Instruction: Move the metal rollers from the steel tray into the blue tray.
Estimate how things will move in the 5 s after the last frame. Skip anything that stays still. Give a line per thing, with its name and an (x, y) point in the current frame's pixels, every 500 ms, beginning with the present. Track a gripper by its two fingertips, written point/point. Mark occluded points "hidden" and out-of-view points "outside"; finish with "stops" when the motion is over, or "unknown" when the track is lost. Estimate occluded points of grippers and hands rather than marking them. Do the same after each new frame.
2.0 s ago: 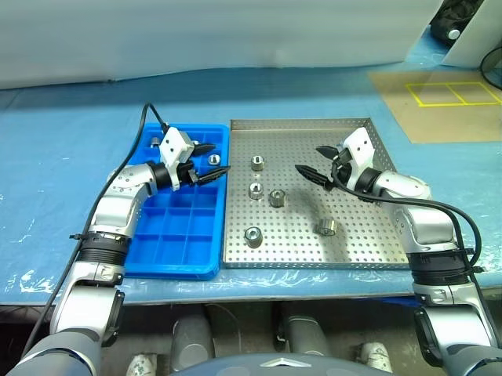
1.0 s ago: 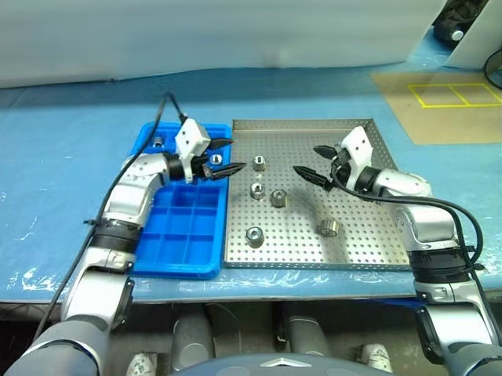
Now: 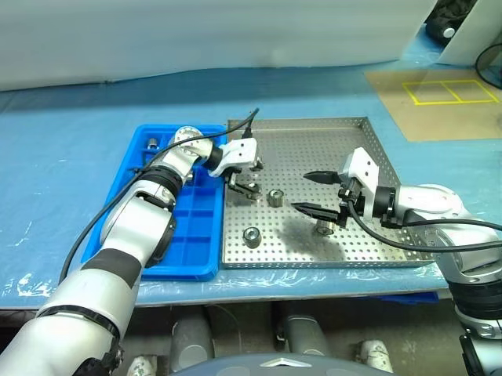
shiny metal roller: (253, 190) (252, 191) (248, 190) (246, 188) (240, 178) (191, 190) (146, 182) (115, 189) (122, 197) (131, 204) (136, 211)
dark metal roller: (275, 198) (274, 197) (270, 197) (269, 196) (270, 195) (277, 197) (289, 201) (294, 201) (293, 201) stops
shiny metal roller: (256, 163) hidden hidden hidden (247, 161) (256, 161) (271, 164) stops
wide metal roller: (252, 237) (250, 237) (248, 236) (247, 235) (247, 234) (253, 234) (262, 237) stops
ribbed metal roller: (325, 226) (323, 225) (319, 224) (318, 222) (318, 221) (326, 225) (338, 232) (341, 233) (340, 233) stops
left gripper: (263, 166)/(260, 193) (258, 179)/(251, 204) (254, 186)/(249, 205) (251, 184)/(248, 200) (250, 169)/(244, 187) (198, 181)/(198, 197) (155, 170)/(159, 187) (121, 178)/(130, 193) (127, 187)/(136, 202) (129, 184)/(143, 203) (152, 165)/(170, 193)
right gripper: (303, 175)/(291, 204) (307, 179)/(294, 205) (309, 178)/(295, 205) (309, 174)/(295, 201) (302, 169)/(289, 197) (271, 162)/(264, 190) (242, 164)/(242, 194) (240, 166)/(239, 197) (243, 167)/(243, 197) (245, 167)/(243, 198) (257, 167)/(253, 195)

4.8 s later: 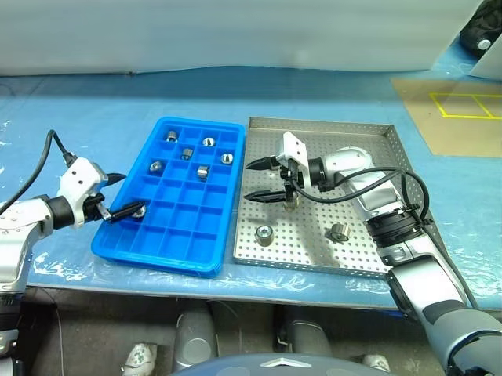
shiny metal roller: (138, 210) (134, 211) (128, 215) (124, 219) (117, 226) (117, 226) (116, 226) hidden hidden (136, 211) hidden
dark metal roller: (292, 201) (287, 198) (282, 196) (279, 196) (273, 195) (274, 195) (273, 189) (245, 170) (199, 170) (157, 180) (157, 180)
shiny metal roller: (274, 164) (268, 162) (263, 161) (258, 161) hidden (252, 160) hidden (256, 161) (262, 162) (271, 164) (270, 163)
wide metal roller: (264, 236) (260, 234) (257, 233) (254, 233) (249, 234) (249, 234) (249, 234) (251, 234) (257, 235) (264, 235) (263, 235)
ribbed metal roller: (340, 233) (335, 229) (331, 226) (328, 224) (321, 222) (321, 222) (321, 222) (323, 223) (331, 227) (339, 231) (338, 231)
left gripper: (126, 176)/(146, 203) (191, 149)/(205, 178) (243, 141)/(251, 171) (277, 160)/(282, 190) (285, 178)/(289, 206) (280, 183)/(282, 205) (278, 181)/(280, 198) (250, 160)/(255, 176) (202, 161)/(211, 176) (161, 173)/(171, 186) (160, 173)/(170, 185)
right gripper: (246, 167)/(244, 197) (274, 166)/(267, 194) (294, 167)/(284, 193) (307, 170)/(294, 194) (318, 179)/(302, 202) (320, 178)/(303, 202) (317, 175)/(300, 199) (292, 165)/(279, 190) (261, 160)/(254, 187) (240, 160)/(238, 190) (246, 161)/(243, 191)

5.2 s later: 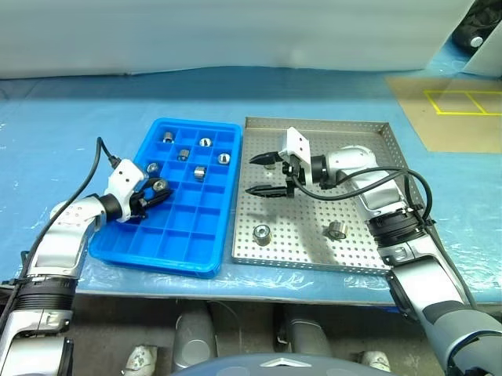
shiny metal roller: hidden (133, 211) (126, 217) (119, 223) (115, 226) (116, 226) (115, 226) (113, 229) (111, 231) (111, 231) hidden
dark metal roller: (160, 186) (166, 191) (158, 195) (150, 198) (146, 201) hidden hidden (144, 201) (142, 203) (142, 203) hidden
shiny metal roller: (269, 163) (268, 162) hidden hidden (249, 161) (249, 161) (248, 159) (249, 161) (249, 161) (247, 158) (242, 162)
wide metal roller: (262, 234) (261, 234) (256, 234) (250, 234) stops
ribbed metal roller: (337, 230) (336, 230) (330, 226) (323, 222) (319, 220) (322, 221) (321, 221) (319, 220) (318, 219) (318, 220) (322, 221)
left gripper: (162, 179)/(173, 191) (169, 164)/(187, 186) (218, 155)/(233, 178) (268, 145)/(280, 170) (278, 126)/(291, 152) (249, 139)/(264, 157) (248, 143)/(262, 157) (248, 150)/(263, 166) (246, 156)/(259, 164) (246, 153)/(261, 160) (253, 155)/(256, 170)
right gripper: (249, 161)/(245, 190) (253, 164)/(249, 192) (296, 166)/(285, 192) (339, 169)/(321, 192) (364, 166)/(341, 189) (351, 163)/(329, 185) (352, 171)/(329, 191) (353, 170)/(330, 190) (354, 169)/(330, 189) (347, 167)/(325, 187) (326, 156)/(307, 179)

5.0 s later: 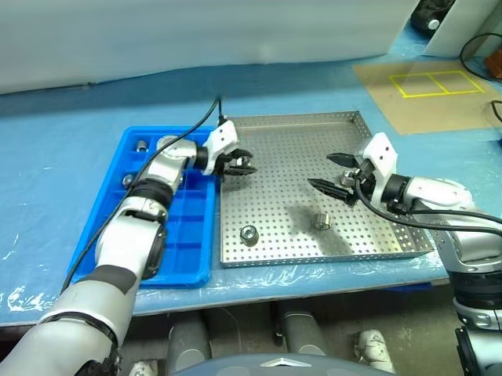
shiny metal roller: hidden (130, 215) (136, 211) hidden (140, 210) (134, 215) (127, 220) (124, 222) hidden hidden hidden
dark metal roller: hidden (161, 192) (168, 189) (173, 188) (173, 188) hidden hidden hidden hidden hidden hidden
shiny metal roller: (242, 162) (211, 155) (158, 189) (149, 219) (155, 237) (148, 241) (140, 244) (137, 248) (138, 246) stops
wide metal roller: (249, 235) (257, 234) (264, 234) (267, 234) (267, 234) (261, 234) (255, 233) (251, 232) (253, 230) (254, 228) (238, 199)
ribbed metal roller: (322, 221) (331, 225) (340, 230) (343, 232) (343, 232) hidden hidden hidden hidden hidden hidden
grey metal roller: (347, 179) hidden hidden hidden hidden hidden hidden (354, 182) (355, 183) (357, 183) hidden
left gripper: (253, 155)/(256, 170) (221, 144)/(227, 161) (168, 177)/(176, 194) (155, 201)/(166, 221) (155, 206)/(167, 232) (183, 198)/(192, 226) (211, 190)/(217, 219) (225, 193)/(228, 224) (220, 196)/(223, 228) (215, 200)/(218, 233) (183, 181)/(191, 212)
right gripper: (326, 156)/(307, 179) (284, 150)/(273, 177) (246, 152)/(241, 181) (238, 155)/(235, 184) (240, 155)/(237, 184) (251, 170)/(247, 200) (262, 186)/(257, 215) (263, 203)/(259, 232) (259, 211)/(254, 234) (254, 219)/(249, 237) (238, 188)/(234, 209)

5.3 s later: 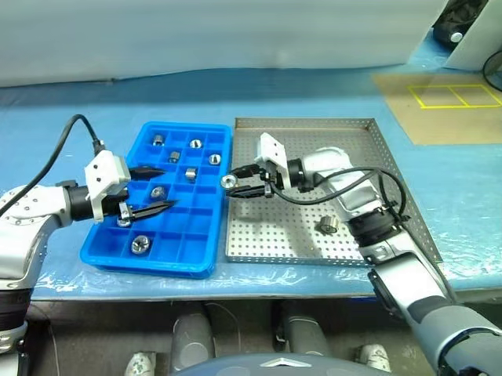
shiny metal roller: (125, 220) (140, 210) (142, 208) (142, 208) (142, 207) (143, 207) hidden hidden hidden hidden hidden
dark metal roller: (158, 193) (172, 187) (174, 185) (174, 185) (174, 185) (175, 184) hidden hidden hidden hidden hidden
shiny metal roller: (140, 244) (153, 236) (155, 233) (155, 233) (155, 233) (155, 233) hidden hidden hidden hidden hidden
wide metal roller: (230, 183) (199, 189) (190, 194) (190, 205) (189, 214) (181, 217) (167, 220) stops
ribbed metal roller: (329, 225) hidden hidden hidden hidden (336, 227) (319, 219) (319, 221) (320, 215) (320, 208) (321, 198)
grey metal roller: hidden (376, 192) (380, 194) (380, 193) hidden hidden (347, 179) stops
left gripper: (166, 172)/(177, 201) (118, 167)/(139, 195) (118, 165)/(139, 193) (126, 160)/(147, 188) (160, 153)/(177, 181) (219, 150)/(229, 179) (263, 161)/(268, 190) (262, 169)/(265, 198) (259, 170)/(262, 199) stops
right gripper: (230, 172)/(226, 193) (197, 180)/(196, 199) (189, 184)/(187, 204) (188, 180)/(185, 207) (218, 159)/(212, 190) (282, 153)/(270, 180) (334, 183)/(315, 206) (336, 192)/(316, 213) (330, 205)/(313, 227) (325, 207)/(309, 228) (323, 190)/(302, 208)

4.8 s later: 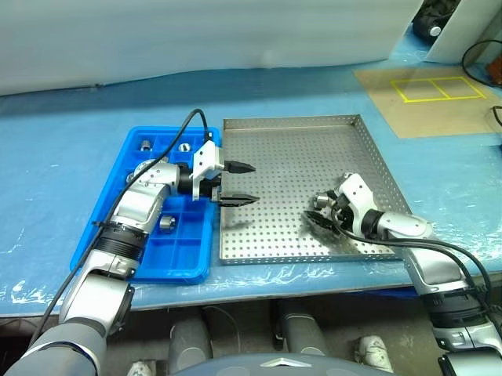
shiny metal roller: hidden hidden hidden hidden (125, 220) (138, 212) (138, 212) (131, 216) (111, 230) stops
dark metal roller: hidden hidden hidden (145, 201) (157, 195) (171, 189) hidden hidden hidden hidden hidden
shiny metal roller: hidden hidden hidden (130, 254) (140, 246) (152, 239) (152, 238) (149, 239) hidden hidden hidden
wide metal roller: (167, 223) (167, 223) (166, 224) (165, 224) (176, 219) (187, 214) (187, 213) (180, 216) (164, 226) stops
ribbed metal roller: (321, 201) (320, 194) (312, 185) (304, 172) (239, 172) (215, 185) (217, 192) (214, 196) (196, 201) stops
grey metal roller: (347, 180) hidden hidden hidden hidden (376, 193) hidden hidden (343, 179) stops
left gripper: (256, 169)/(260, 198) (256, 168)/(260, 197) (245, 166)/(249, 194) (231, 162)/(236, 190) (180, 161)/(189, 191) (159, 172)/(174, 201) (177, 167)/(193, 196) (218, 160)/(230, 189) (272, 166)/(275, 196) (270, 168)/(272, 198) (268, 169)/(271, 199)
right gripper: (324, 193)/(304, 211) (321, 186)/(300, 202) (308, 175)/(294, 186) (295, 163)/(287, 171) (229, 165)/(224, 174) (203, 171)/(201, 185) (223, 158)/(218, 177) (273, 144)/(259, 165) (354, 159)/(330, 171) (349, 168)/(328, 178) (345, 172)/(326, 181)

